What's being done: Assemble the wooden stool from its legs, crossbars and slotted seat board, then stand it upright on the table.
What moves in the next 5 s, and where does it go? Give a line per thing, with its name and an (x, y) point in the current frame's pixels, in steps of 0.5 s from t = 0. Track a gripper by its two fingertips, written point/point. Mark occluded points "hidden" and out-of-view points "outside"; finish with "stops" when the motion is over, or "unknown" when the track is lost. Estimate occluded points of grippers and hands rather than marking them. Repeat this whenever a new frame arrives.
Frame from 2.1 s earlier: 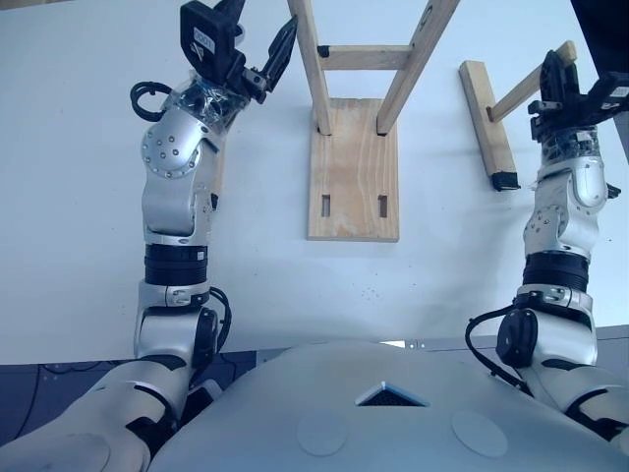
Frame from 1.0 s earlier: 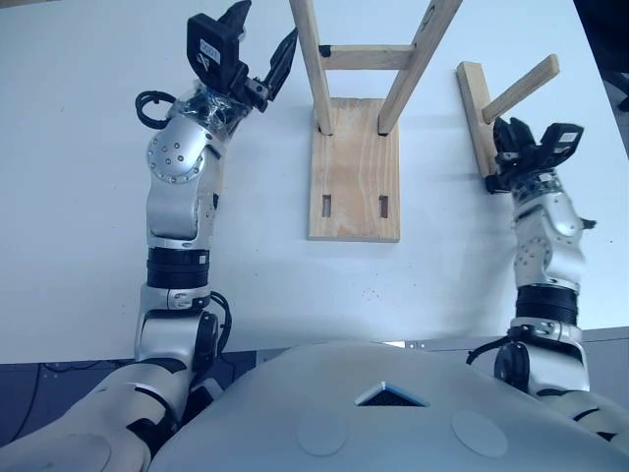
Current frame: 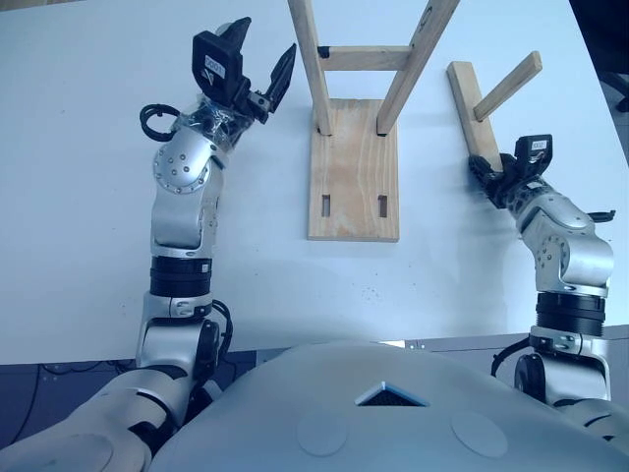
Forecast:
T-shaped wooden leg with crossbar: (489, 111) hidden (470, 8) (455, 9) (437, 10) (339, 37) (309, 87) (309, 118) (310, 135) (332, 146) (329, 161)
left gripper: (251, 17)/(296, 43) (336, 56)/(371, 92) (406, 13)/(454, 21) (391, 0)/(441, 0) (359, 0)/(405, 0) (314, 32)/(346, 42) (294, 98)/(315, 123) (301, 128)/(317, 156) (305, 141)/(316, 172) (328, 148)/(331, 182) (327, 161)/(331, 194)
right gripper: (471, 156)/(502, 153) outside (473, 65)/(496, 14) (464, 72)/(486, 20) (454, 81)/(474, 28) (464, 106)/(475, 68) (479, 111)/(494, 84) (474, 115)/(489, 88) (466, 116)/(483, 86) (458, 139)/(479, 112) (461, 138)/(483, 111)

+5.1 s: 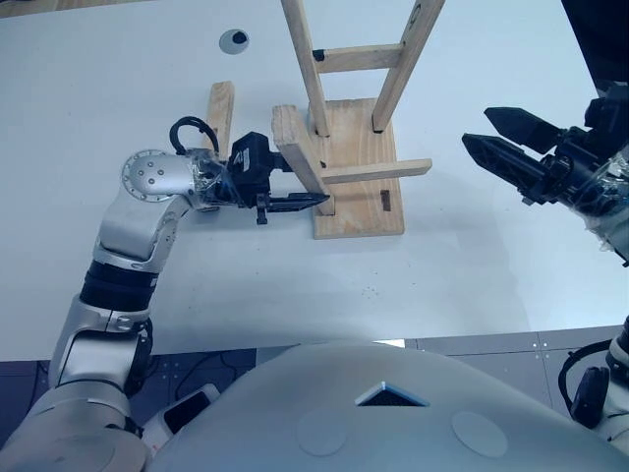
single slotted wooden leg: (213, 145) (213, 145) (213, 145) (221, 131) (267, 63) (314, 11) (368, 29) (423, 47) (465, 71) (464, 111) (472, 124)
left gripper: (326, 164)/(330, 197) (213, 91)/(249, 124) (203, 129)/(237, 144) (204, 143)/(237, 144) (249, 64)/(283, 64) (285, 10)/(317, 13) (282, 57)/(307, 76) (280, 105)/(296, 138) (289, 145)/(299, 193) (327, 140)/(333, 192) (328, 133)/(333, 174)
right gripper: (462, 137)/(484, 110) (459, 150)/(483, 132) (456, 148)/(480, 129) (453, 146)/(478, 126) outside outside outside outside (453, 48)/(468, 36) (427, 122)/(439, 102) (433, 142)/(441, 116)

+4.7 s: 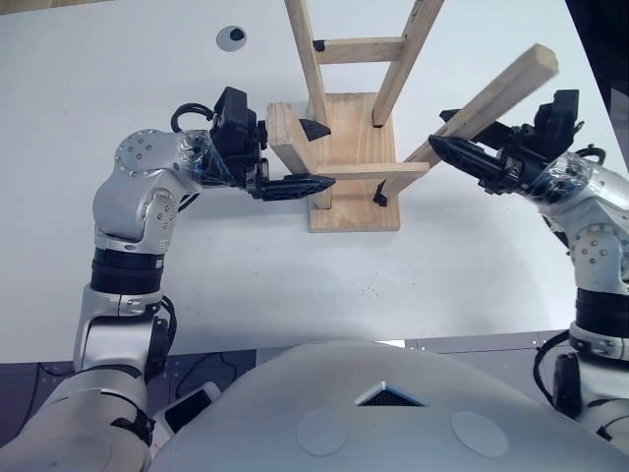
slotted wooden seat board: (355, 161) (349, 160) (347, 158) (348, 157) (346, 156) (343, 154) (340, 151) (331, 148) (316, 145) (312, 144) (308, 143)
H-shaped wooden leg pair with crossbar: (362, 48) (356, 46) (354, 44) (352, 42) (347, 40) (342, 37) (338, 35) (328, 32) (316, 29) (313, 29) (310, 28)
T-shaped wooden leg with crossbar: (325, 160) (319, 150) (316, 146) (318, 145) (316, 144) (310, 142) (304, 139) (285, 140) (258, 143) (249, 137) (244, 134)
single slotted wooden leg: (469, 122) (474, 125) (474, 139) (460, 132) (455, 122) (448, 122) (440, 121) (421, 125) (395, 133) (385, 131) (380, 129)
left gripper: (331, 131)/(336, 180) (326, 135)/(330, 170) (323, 130)/(326, 165) (327, 132)/(329, 167) (325, 132)/(328, 167) (319, 131)/(322, 168) (313, 130)/(316, 168) (298, 87)/(298, 140) (277, 16)/(272, 93) (352, 65)/(330, 140) (353, 106)/(334, 151)
right gripper: (429, 139)/(440, 114) (435, 144)/(442, 118) (431, 166)/(436, 133) (420, 165)/(420, 131) (416, 157)/(416, 123) (409, 158)/(408, 123) (402, 159)/(401, 123) (385, 163)/(385, 126) (362, 168)/(364, 131) (353, 165)/(355, 129) (348, 164)/(350, 128)

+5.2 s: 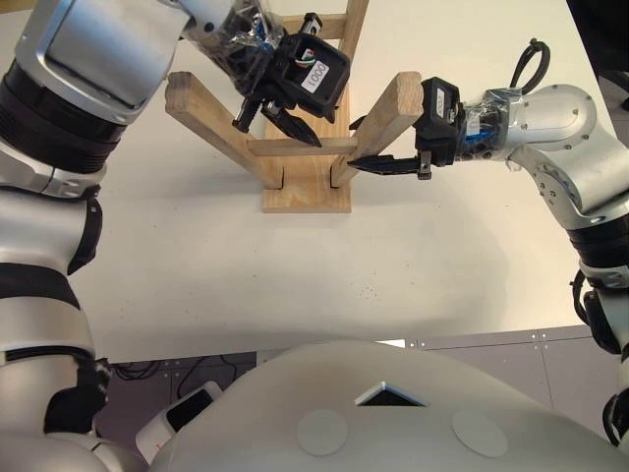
slotted wooden seat board: (308, 143) (305, 139) (302, 134) (299, 134) (283, 138) (258, 148) (258, 148) (263, 147) (314, 175) (347, 195) (348, 196)
H-shaped wooden leg pair with crossbar: (309, 28) (308, 26) (304, 21) (290, 20) (243, 27) (171, 55) (171, 55) (176, 50) (238, 91) (279, 121) (281, 123)
T-shaped wooden leg with crossbar: (243, 133) (242, 126) (236, 116) (243, 123) (254, 136) (261, 132) (261, 132) (277, 115) (373, 156) (432, 187) (434, 184)
single slotted wooden leg: (378, 129) (366, 122) (355, 110) (363, 104) (358, 89) (327, 61) (330, 60) (335, 57) (408, 76) (452, 88) (448, 86)
left gripper: (334, 120)/(321, 147) (326, 117)/(321, 142) (329, 92)/(324, 118) (320, 50)/(315, 77) (279, 20)/(282, 44) outside outside (47, 0)/(53, 6) (166, 92)/(171, 110) (258, 169)/(262, 191) (274, 189)/(278, 207)
right gripper: (347, 163)/(349, 127) (338, 157)/(341, 122) (352, 158)/(358, 121) (378, 174)/(391, 135) (359, 171)/(383, 134) (370, 156)/(401, 121) (277, 188)/(298, 153) (273, 173)/(288, 152) (345, 206)/(357, 184) (389, 230)/(399, 203) (391, 228)/(399, 202)

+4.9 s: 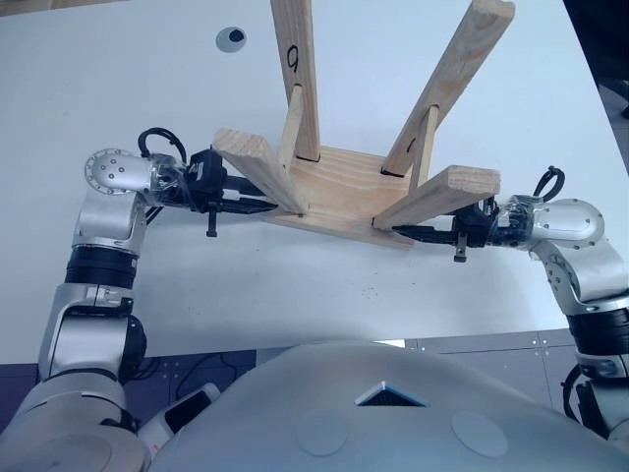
slotted wooden seat board: (348, 196) (347, 196) (347, 196) (349, 213) (354, 209) (360, 183) (362, 178) (362, 178) (362, 178) (362, 178) (353, 175)
H-shaped wooden leg pair with crossbar: (282, 123) (277, 124) (277, 124) (270, 116) (271, 99) (279, 80) (281, 76) (281, 76) (281, 76) (281, 76) (273, 74)
T-shaped wooden leg with crossbar: (434, 184) (433, 184) (433, 183) (433, 136) (428, 93) (420, 75) (419, 71) (419, 71) (419, 71) (419, 71) (411, 70)
single slotted wooden leg: (448, 86) (446, 86) (446, 86) (419, 109) (399, 127) (395, 129) (394, 130) stops
left gripper: (275, 191)/(279, 206) (271, 181)/(274, 211) (279, 183)/(283, 208) (275, 172)/(280, 186) (266, 139)/(269, 149) (258, 99)/(257, 112) (268, 93)/(264, 109) (283, 94)/(277, 114) (298, 95)/(289, 120) (308, 101)/(297, 114) (309, 116)/(300, 124)
right gripper: (391, 228)/(399, 202) (390, 228)/(398, 202) (390, 228)/(398, 201) (405, 198)/(414, 183) (436, 158)/(448, 143) (469, 124)/(487, 95) (461, 115)/(474, 86) (443, 113)/(448, 87) (425, 111)/(423, 88) (421, 110)/(415, 96) (413, 108)/(406, 98)

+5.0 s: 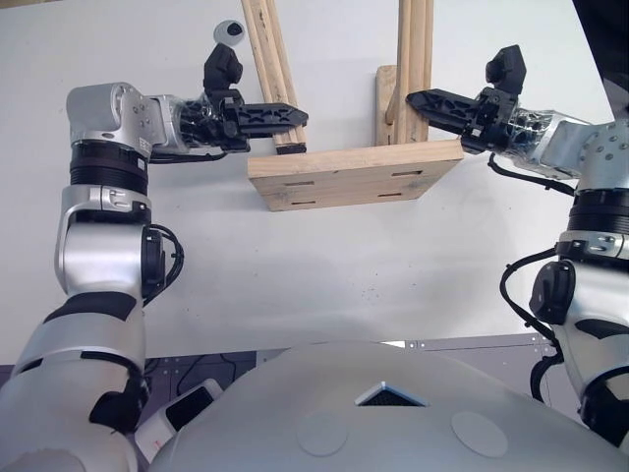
slotted wooden seat board: (353, 175) (351, 179) (349, 178) (348, 178) (348, 178) (348, 178) (347, 155) (344, 122) hidden hidden hidden
H-shaped wooden leg pair with crossbar: (273, 74) (266, 83) (263, 85) (260, 87) (260, 87) (262, 85) (264, 72) (268, 46) (284, 24) (288, 16) (284, 18)
T-shaped wooden leg with crossbar: (411, 70) (407, 73) (402, 72) (399, 72) (399, 72) (401, 71) (407, 53) (411, 21) (403, 9) (395, 4) (386, 3)
single slotted wooden leg: (389, 129) (385, 128) (382, 128) (380, 129) (380, 129) (382, 129) (391, 111) (403, 84) hidden hidden hidden
left gripper: (309, 116)/(300, 124) (307, 144)/(298, 148) (281, 126)/(275, 140) (253, 141)/(254, 172) (248, 175)/(257, 224) (269, 170)/(277, 214) (266, 163)/(274, 189) (258, 143)/(269, 162) outside outside (169, 0)/(204, 0)
right gripper: (413, 108)/(406, 98) (410, 110)/(403, 100) (428, 109)/(428, 94) (439, 157)/(449, 131) (426, 219)/(449, 179) (407, 201)/(430, 162) (410, 180)/(428, 154) (420, 155)/(432, 132) outside outside (470, 21)/(482, 35)

